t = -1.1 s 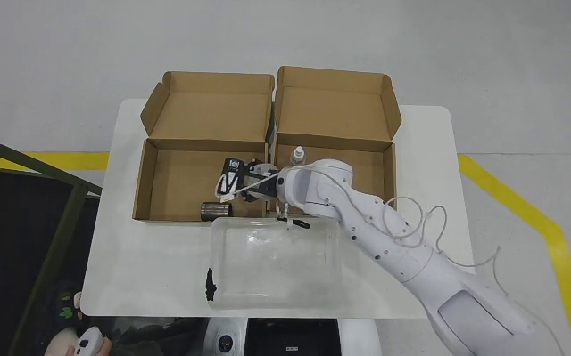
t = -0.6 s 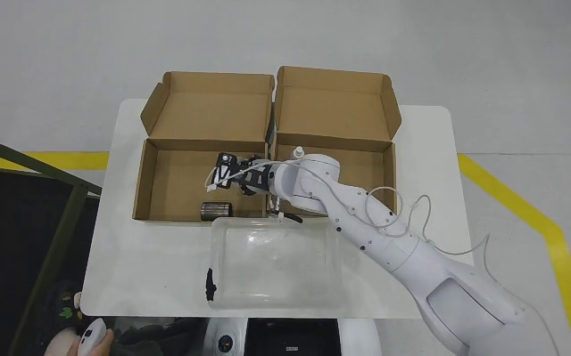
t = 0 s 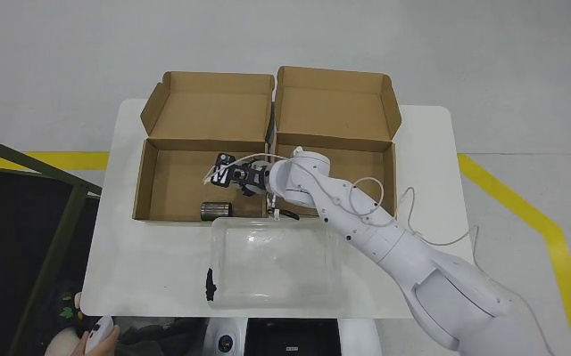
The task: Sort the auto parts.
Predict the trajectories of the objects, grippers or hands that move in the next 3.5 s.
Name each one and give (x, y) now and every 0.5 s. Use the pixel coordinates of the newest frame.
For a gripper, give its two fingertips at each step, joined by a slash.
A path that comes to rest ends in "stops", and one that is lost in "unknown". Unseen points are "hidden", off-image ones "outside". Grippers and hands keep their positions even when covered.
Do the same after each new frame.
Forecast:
robot's right gripper: (233, 182)/(237, 168) (232, 186)/(239, 162) (210, 191)/(216, 158) (223, 217)/(236, 167) (282, 223)/(308, 166) (339, 222)/(382, 169) (370, 216)/(423, 174) (388, 214)/(446, 179)

